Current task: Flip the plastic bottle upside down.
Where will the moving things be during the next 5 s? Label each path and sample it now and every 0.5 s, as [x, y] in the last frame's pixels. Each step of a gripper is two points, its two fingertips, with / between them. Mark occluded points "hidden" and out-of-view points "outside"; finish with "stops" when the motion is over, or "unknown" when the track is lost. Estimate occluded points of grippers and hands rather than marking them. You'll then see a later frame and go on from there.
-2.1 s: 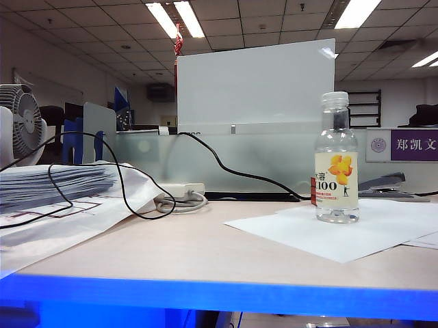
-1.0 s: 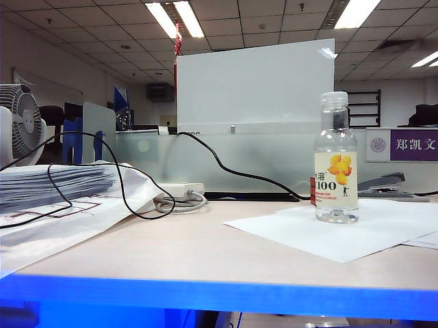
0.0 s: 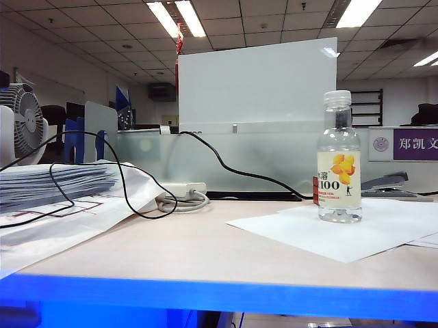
clear plastic bottle: [337, 158] [337, 158] [337, 158] [337, 158] [337, 158] [337, 158] [330, 157] [286, 47] hidden hidden hidden
robot's left gripper: [3, 77]/[3, 76] [2, 78]/[2, 77] [2, 74]/[2, 73] [2, 74]/[2, 73] [2, 73]/[2, 73] [2, 69]/[2, 68] [2, 67]/[2, 67] outside outside stops
robot's right gripper: outside [425, 79]/[433, 83] [334, 85]/[375, 95] [321, 119]/[360, 122] [304, 121]/[342, 123] [310, 124]/[329, 125] [313, 121]/[329, 126] [301, 33]/[299, 55] outside outside outside

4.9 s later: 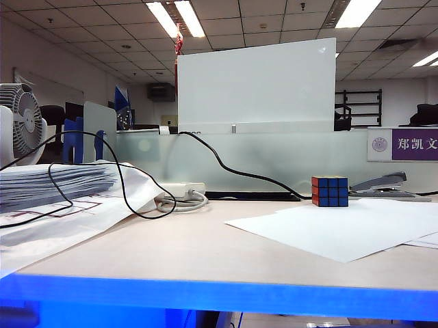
clear plastic bottle: hidden hidden hidden [25, 0] [67, 51] [178, 57] [206, 64] [255, 106] [285, 141] [289, 154] [288, 155]
robot's left gripper: outside outside outside outside [93, 21]/[102, 14] [196, 29]/[206, 21] [215, 23]/[225, 14] [264, 73]/[275, 66] [299, 107]/[311, 105] [300, 119]/[312, 121] [298, 117]/[316, 121]

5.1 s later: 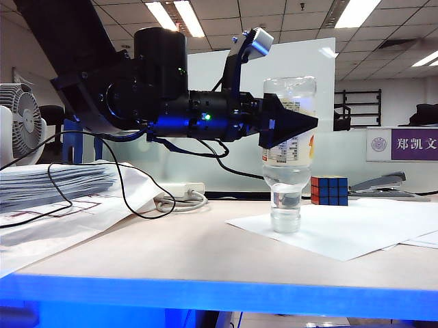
robot's left gripper: [297, 117]/[317, 121] [290, 101]/[322, 101] [281, 74]/[315, 70] [262, 24]/[296, 12] outside outside outside outside outside outside outside
robot's right gripper: outside outside outside outside outside outside outside [426, 37]/[429, 38] [437, 49]/outside stops

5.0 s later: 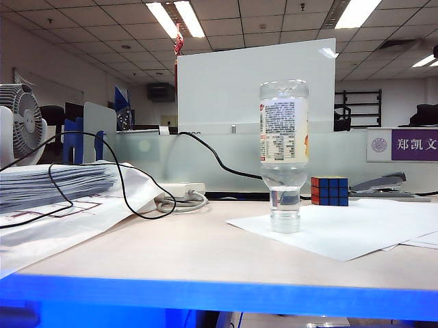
robot's right gripper: [437, 50]/outside [437, 50]/outside [437, 50]/outside [437, 50]/outside [437, 50]/outside [437, 50]/outside outside outside outside outside outside

